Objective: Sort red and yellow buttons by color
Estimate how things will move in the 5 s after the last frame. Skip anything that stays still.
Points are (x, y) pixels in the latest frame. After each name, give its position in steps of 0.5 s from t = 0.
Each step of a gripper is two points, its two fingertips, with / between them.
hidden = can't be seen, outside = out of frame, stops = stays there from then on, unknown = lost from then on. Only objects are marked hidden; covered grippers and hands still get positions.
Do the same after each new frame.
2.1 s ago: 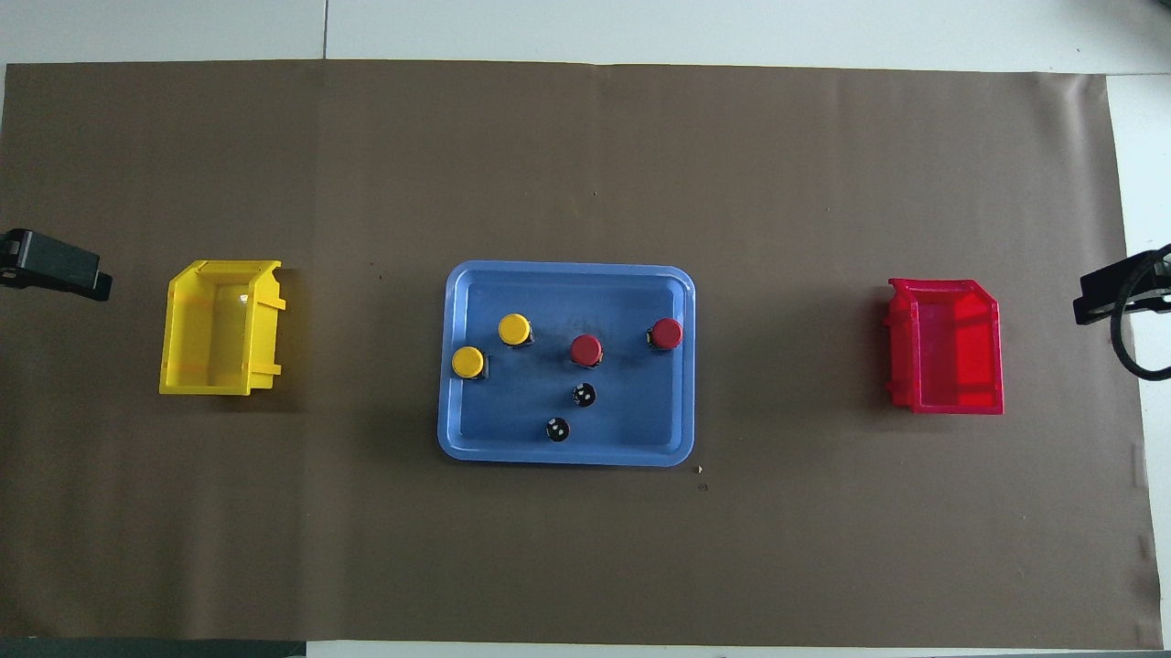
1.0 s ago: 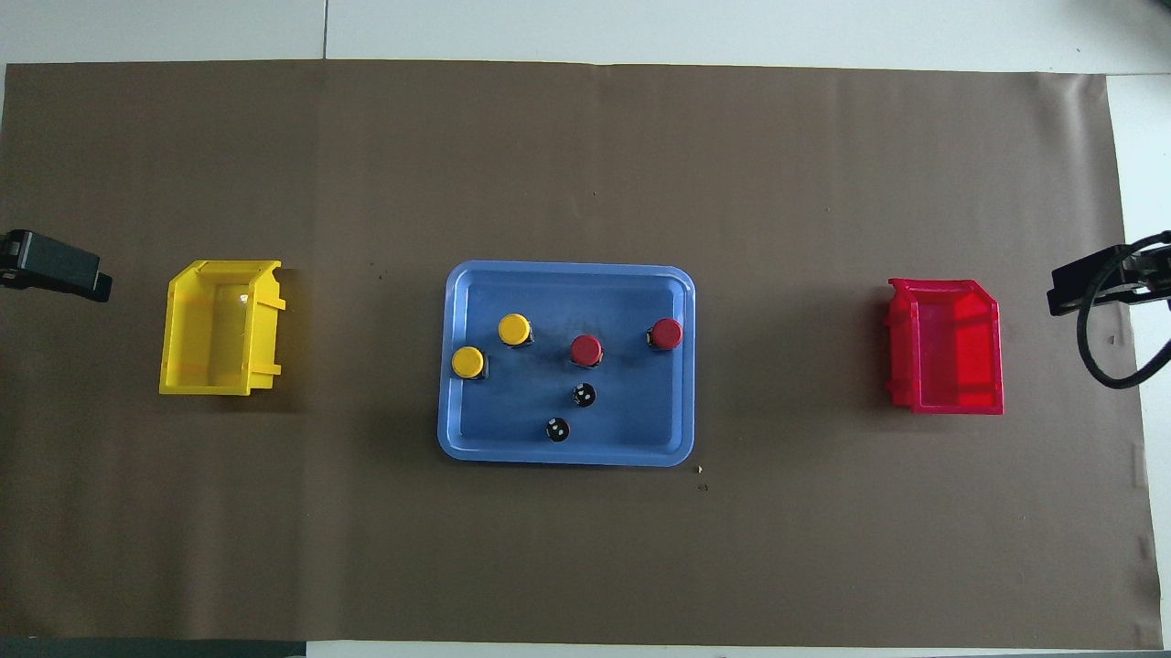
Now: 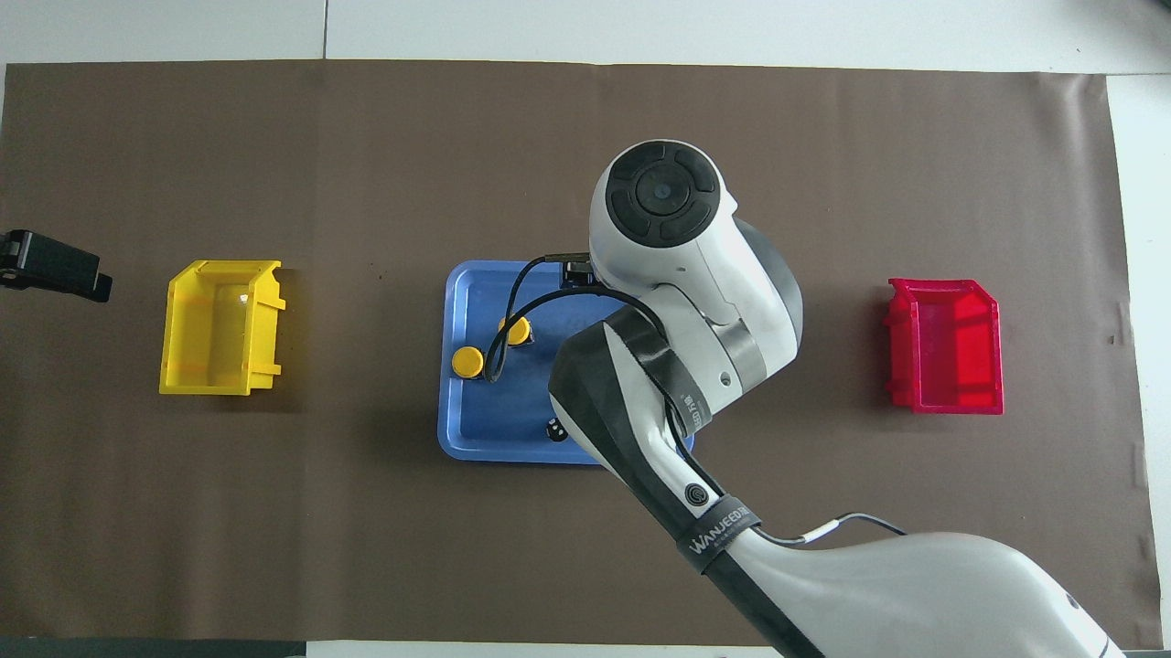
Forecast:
red button: hidden (666, 334) hidden hidden hidden (925, 325) (970, 360) (957, 369) stops
robot's left gripper: (96, 287)/outside (96, 288)/outside (96, 288)/outside (96, 288)/outside (96, 288)/outside (133, 294)/(30, 289) (370, 326)/(290, 339) (476, 346)/(410, 364) (489, 349)/(427, 366) (488, 349)/(434, 364) (471, 353)/(442, 361)
robot's right gripper: (668, 283)/(593, 282) (707, 300)/(638, 299) (695, 331)/(639, 332) (681, 335)/(646, 336) (691, 315)/(659, 316) (958, 322)/(926, 327) (992, 356)/(963, 363) (979, 366)/(951, 373) (986, 367)/(939, 379) (1033, 323)/(963, 341) (951, 299)/(872, 306)

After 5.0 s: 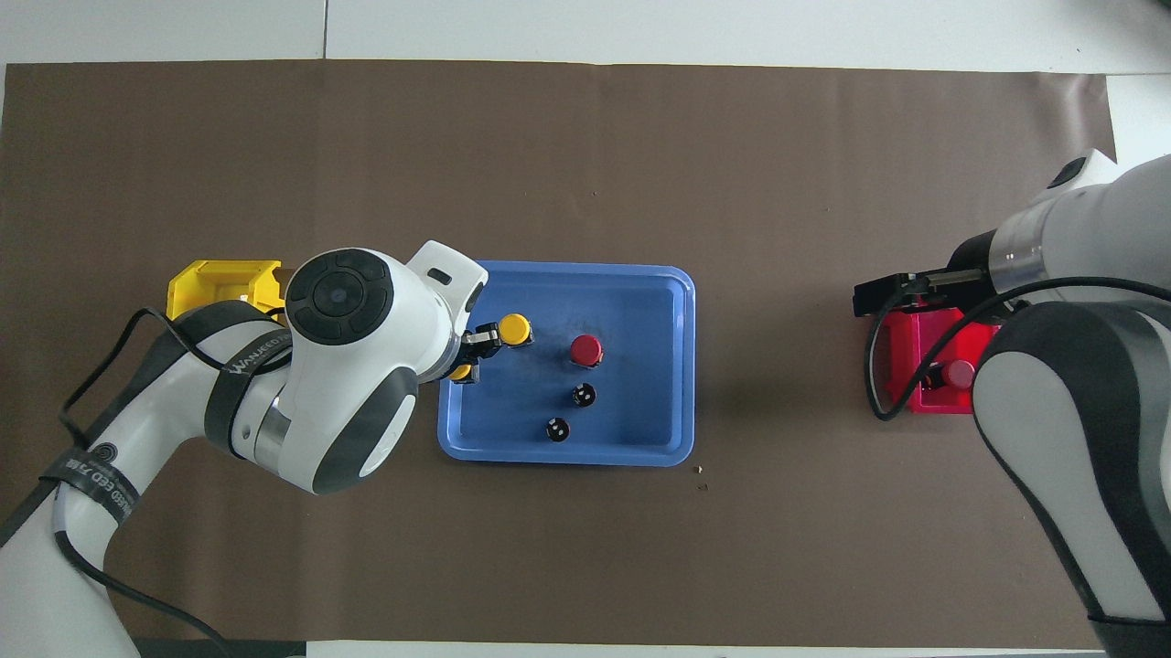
red button: (585, 349) (585, 349) hidden hidden hidden hidden (865, 258) (934, 273) (948, 296) (944, 316) (945, 328)
yellow button: (461, 367) (303, 357) (172, 341) (193, 348) (211, 366) (216, 369) (216, 369) (216, 369) hidden hidden (216, 369)
robot's left gripper: (468, 354)/(437, 362) (280, 337)/(243, 341) (173, 328)/(138, 332) (193, 337)/(161, 342) (217, 360)/(187, 365) (230, 356)/(181, 364) (178, 330)/(114, 336) (247, 279)/(156, 299) (495, 302)/(425, 320) (536, 313)/(470, 331) (533, 319)/(480, 334)
robot's right gripper: (934, 298)/(854, 304) (673, 301)/(591, 297) (615, 324)/(544, 321) (617, 337)/(556, 335) (607, 341)/(569, 340) (622, 323)/(592, 322) (850, 245)/(816, 251) (972, 249)/(942, 259) (973, 272)/(945, 284) (966, 293)/(939, 304) (960, 308)/(933, 319)

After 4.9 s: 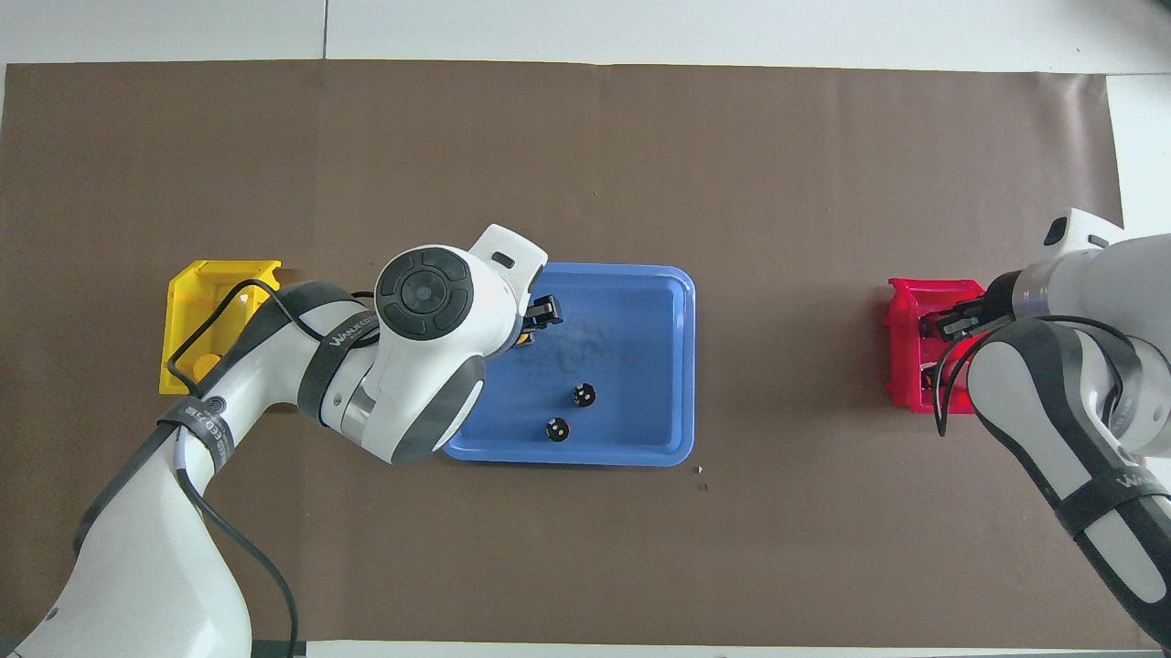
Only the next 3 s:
yellow button: (514, 329) (506, 328) (328, 308) (150, 289) (199, 301) (217, 300) (221, 301)
robot's left gripper: (536, 318)/(475, 335) (520, 319)/(492, 327) (405, 289)/(371, 297) (152, 276)/(116, 278) (199, 291)/(167, 292) (221, 291)/(191, 292) (229, 293)/(197, 294)
robot's right gripper: (961, 307)/(934, 318) (956, 315)/(930, 326) (969, 313)/(930, 329) (1042, 283)/(974, 309) outside/(1072, 282) outside/(1104, 289) outside/(1070, 291)

